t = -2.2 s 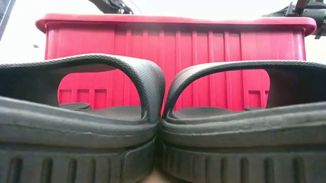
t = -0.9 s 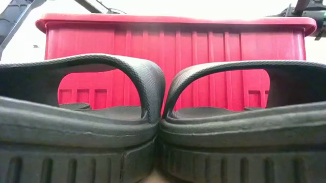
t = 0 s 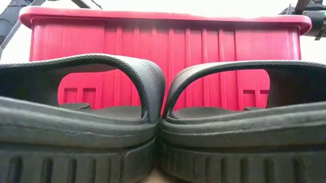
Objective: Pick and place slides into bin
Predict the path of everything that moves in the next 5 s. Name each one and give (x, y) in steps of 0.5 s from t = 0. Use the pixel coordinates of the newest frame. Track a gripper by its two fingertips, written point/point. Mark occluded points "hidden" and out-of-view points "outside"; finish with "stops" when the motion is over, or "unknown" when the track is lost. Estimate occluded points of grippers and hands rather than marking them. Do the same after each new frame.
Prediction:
left gripper: (110, 56)/(122, 53) (112, 55)/(124, 52) (116, 52)/(128, 50) (116, 52)/(128, 49) (112, 54)/(125, 52) (110, 56)/(122, 53) (110, 56)/(122, 53) (112, 54)/(124, 51) (115, 50)/(128, 48) (119, 48)/(132, 45) (123, 45)/(135, 42)

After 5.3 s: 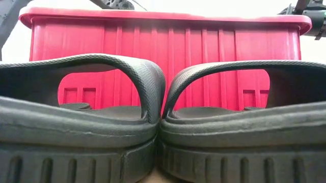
red plastic bin: (166, 69) (166, 69) (166, 69) (165, 69) (165, 70) (165, 70) (164, 70) (162, 70) (160, 70) (158, 70) (148, 70)
left gripper: (125, 43)/(138, 41) (125, 43)/(138, 41) (125, 39)/(138, 36) (120, 43)/(132, 40) (119, 44)/(132, 41) (129, 43)/(142, 41) (128, 50)/(141, 47) (124, 53)/(137, 51) (115, 53)/(128, 51) (107, 53)/(120, 51) (115, 47)/(127, 45)

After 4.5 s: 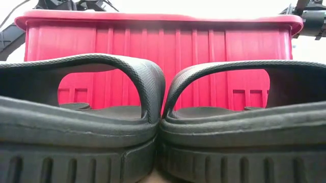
red plastic bin: (158, 70) (148, 70) stops
left gripper: (107, 53)/(120, 51) (115, 47)/(127, 45) (139, 33)/(152, 31) (112, 30)/(125, 30) (99, 28)/(112, 28) (89, 23)/(104, 23) (73, 10)/(84, 9) (84, 7)/(80, 11) (72, 5)/(66, 9) (74, 1)/(66, 4) (55, 9)/(51, 13)
right gripper: (262, 20)/(266, 31) (262, 20)/(266, 31) (262, 20)/(266, 31) (262, 21)/(266, 32) (262, 20)/(266, 31) (261, 15)/(265, 28) (260, 14)/(264, 26) (262, 12)/(266, 26) (264, 16)/(267, 28) (266, 20)/(269, 32) (266, 20)/(269, 31)

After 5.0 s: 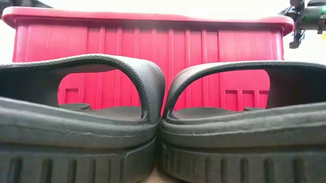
left gripper: (55, 9)/(51, 13) (57, 9)/(53, 13) (58, 9)/(53, 13) (59, 9)/(54, 13) (59, 9)/(55, 13) (58, 8)/(54, 11) (53, 8)/(52, 6) (48, 7)/(50, 1) (51, 7)/(43, 8) outside outside
right gripper: (266, 20)/(269, 31) (266, 11)/(268, 25) (268, 4)/(267, 22) (271, 2)/(268, 14) (273, 1)/(269, 5) (274, 0)/(270, 0) (270, 0)/(269, 0) (266, 0)/(269, 0) (263, 0)/(266, 0) (265, 0)/(268, 0) (269, 0)/(272, 0)

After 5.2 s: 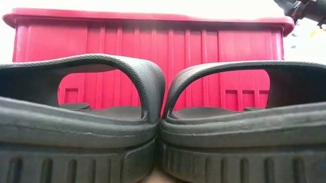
black slide sandal: (71, 111) (71, 111) (71, 110) (69, 107) (63, 98) (56, 89) hidden hidden hidden hidden hidden
left gripper: outside (52, 9)/(55, 8) (53, 59)/(43, 58) (55, 98)/(34, 98) (60, 94)/(39, 94) (66, 90)/(45, 90) outside outside outside (140, 38)/(155, 36) (140, 42)/(154, 39)
right gripper: (269, 0)/(272, 0) (273, 0)/(276, 0) (275, 0)/(279, 0) (277, 0)/(281, 0) (276, 0)/(280, 0) (275, 0)/(279, 0) (273, 0)/(276, 0) (270, 0)/(273, 0) (267, 1)/(270, 5) (264, 3)/(266, 19) (264, 3)/(265, 21)

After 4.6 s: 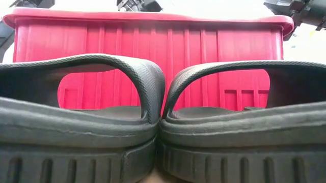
left gripper: (140, 38)/(155, 36) (140, 43)/(154, 40) (133, 50)/(146, 47) (119, 56)/(132, 53) (112, 56)/(125, 53) (104, 56)/(117, 53) (109, 56)/(122, 53) (120, 50)/(133, 47) (141, 35)/(153, 32) (153, 25)/(166, 23) outside
right gripper: (263, 4)/(265, 21) (264, 3)/(265, 21) (264, 3)/(265, 21) (264, 3)/(265, 22) (264, 4)/(265, 22) (263, 5)/(265, 22) (263, 5)/(265, 22) (263, 5)/(265, 22) (263, 5)/(265, 22) (264, 4)/(266, 19) (266, 2)/(268, 10)

